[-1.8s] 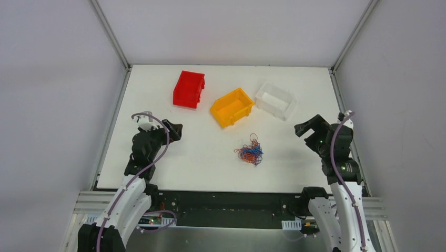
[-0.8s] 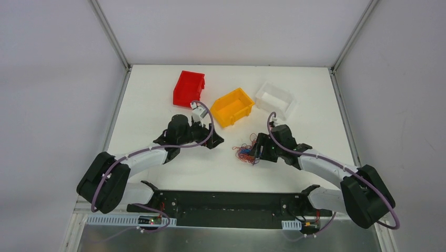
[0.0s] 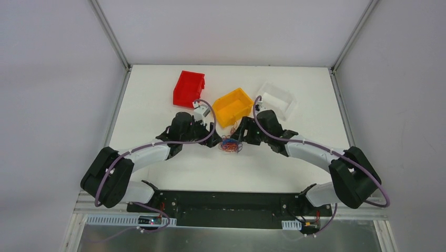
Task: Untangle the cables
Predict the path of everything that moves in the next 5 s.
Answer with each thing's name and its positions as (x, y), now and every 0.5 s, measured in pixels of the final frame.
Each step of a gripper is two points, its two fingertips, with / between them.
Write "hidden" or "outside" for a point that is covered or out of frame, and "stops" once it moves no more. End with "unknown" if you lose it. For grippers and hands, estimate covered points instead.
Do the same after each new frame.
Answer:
tangle of orange and blue cables: (231, 143) (232, 142) (232, 141) (222, 138) (210, 135) (207, 135) (209, 136) (210, 136) (210, 136) (216, 133) (237, 133)
thin black cable: (233, 143) (233, 143) (234, 142) (231, 138) (231, 133) (231, 135) (230, 139) (230, 141) (230, 141) (236, 134) (251, 135)
robot's left gripper: (212, 133)/(222, 138) (216, 136)/(225, 140) (223, 138)/(228, 140) (219, 136)/(219, 136) (196, 129)/(196, 129) (195, 130)/(195, 130) (203, 134)/(203, 134) (204, 134)/(204, 134) (204, 134)/(204, 134) (200, 129)/(200, 129) (183, 127)/(191, 127)
robot's right gripper: (231, 137)/(242, 139) (237, 148)/(241, 149) (238, 153)/(238, 153) (246, 145)/(246, 145) (292, 134)/(292, 134) (290, 137)/(290, 137) (259, 142)/(271, 145) (233, 132)/(247, 132) (228, 135)/(233, 134) (247, 127)/(247, 127) (275, 125)/(275, 125)

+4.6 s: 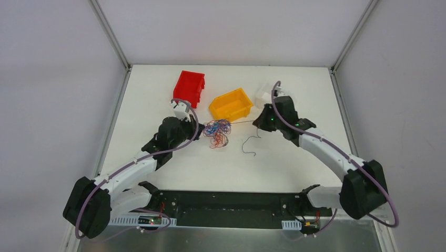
tangle of orange and blue cables: (217, 132) (244, 133) (244, 135) (241, 137) (230, 135) (236, 141) (238, 141) (236, 141) (222, 135) (197, 131) (193, 128)
thin black cable: (238, 131) (256, 137) (251, 132) (244, 127) (239, 129) (250, 146) (254, 150) (253, 148) (257, 141) (254, 139) (248, 138)
robot's left gripper: (200, 125)/(200, 125) (188, 127)/(200, 128) (195, 128)/(208, 132) (195, 126)/(207, 132) (196, 124)/(208, 131) (212, 131)/(222, 138) (226, 136)/(234, 143) (222, 138)/(230, 143) (213, 136)/(213, 136) (177, 131)/(177, 131) (184, 128)/(184, 128)
robot's right gripper: (255, 123)/(255, 123) (272, 127)/(272, 127) (257, 113)/(257, 113) (242, 97)/(242, 97) (248, 115)/(248, 115) (257, 134)/(257, 134) (265, 141)/(265, 141) (264, 139)/(264, 139) (280, 139)/(280, 139) (303, 139)/(303, 139) (281, 134)/(291, 142)

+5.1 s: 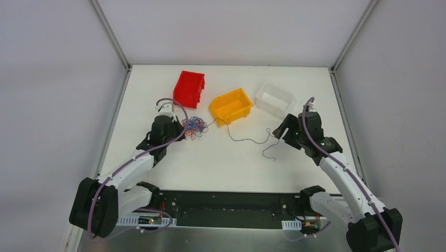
thin black cable: (246, 137) (247, 138) (247, 138) (247, 138) (256, 135) (273, 129) (276, 131) (277, 136) (275, 142) (273, 141) (267, 138)
robot's right gripper: (274, 132)/(285, 138) (244, 131)/(258, 130) (223, 131)/(234, 127) (221, 131)/(229, 128) (228, 129)/(228, 129) (265, 113)/(265, 113) (267, 118)/(267, 118) (280, 127)/(295, 139) (290, 137)/(305, 150) (275, 133)/(289, 145) (261, 135)/(279, 143)

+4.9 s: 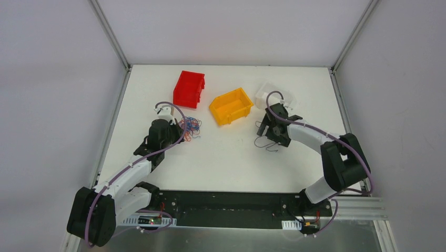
tangle of orange and blue cables: (190, 128) (190, 128) (190, 128) (190, 128) (191, 128) (191, 128) (191, 128) (191, 128) (194, 129) (218, 137) (234, 141)
thin black cable: (267, 139) (265, 138) (261, 136) (263, 135) (274, 110) (283, 87) (275, 94) (271, 96) stops
robot's left gripper: (184, 130)/(184, 130) (184, 130)/(184, 130) (184, 129)/(184, 129) (184, 130)/(184, 130) (186, 130)/(186, 130) (186, 130)/(186, 130) (186, 129)/(186, 129) (186, 129)/(186, 129) (189, 130)/(189, 130) (211, 136)/(211, 136) (233, 141)/(233, 141)
robot's right gripper: (262, 135)/(279, 143) (258, 131)/(275, 138) (266, 132)/(266, 133) (263, 134)/(263, 134) (278, 106)/(278, 106) (290, 72)/(290, 72) (278, 96)/(278, 96) (271, 103)/(271, 103) (266, 92)/(275, 96) (265, 104)/(276, 109) (269, 121)/(283, 129)

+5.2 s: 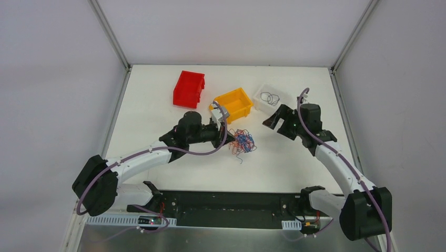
tangle of orange and blue cables: (242, 142) (234, 138) (227, 134) (227, 134) (226, 134) (218, 131) (218, 134) (220, 138) (222, 140) (226, 140) (230, 137)
robot's left gripper: (236, 137)/(236, 137) (227, 138)/(227, 138) (220, 130)/(220, 130) (221, 130)/(221, 130) (220, 130)/(220, 130) (206, 125)/(206, 125) (201, 127)/(207, 128) (208, 129)/(216, 131) (219, 135)/(219, 135) (220, 134)/(220, 134) (210, 129)/(210, 129)
robot's right gripper: (264, 123)/(277, 130) (245, 146)/(257, 149) (231, 155)/(244, 154) (224, 147)/(234, 146) (234, 148)/(234, 148) (272, 141)/(272, 141) (287, 137)/(287, 137) (257, 135)/(269, 139) (231, 134)/(244, 134) (235, 137)/(235, 137) (261, 130)/(261, 130)

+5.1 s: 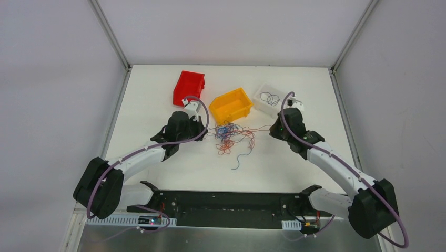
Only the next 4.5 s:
robot's left gripper: (207, 129)/(207, 129) (184, 123)/(184, 123) (194, 126)/(195, 126) (206, 131)/(215, 134) (205, 128)/(215, 131) (203, 126)/(218, 130) (209, 131)/(222, 133) (223, 133)/(224, 133) (216, 131)/(216, 131) (218, 133)/(218, 133)
robot's right gripper: (271, 128)/(271, 128) (305, 128)/(305, 128) (277, 126)/(291, 133) (241, 136)/(256, 137) (232, 143)/(245, 143) (222, 151)/(233, 148) (235, 138)/(248, 139) (239, 140)/(239, 140) (253, 135)/(262, 138) (226, 133)/(240, 131)

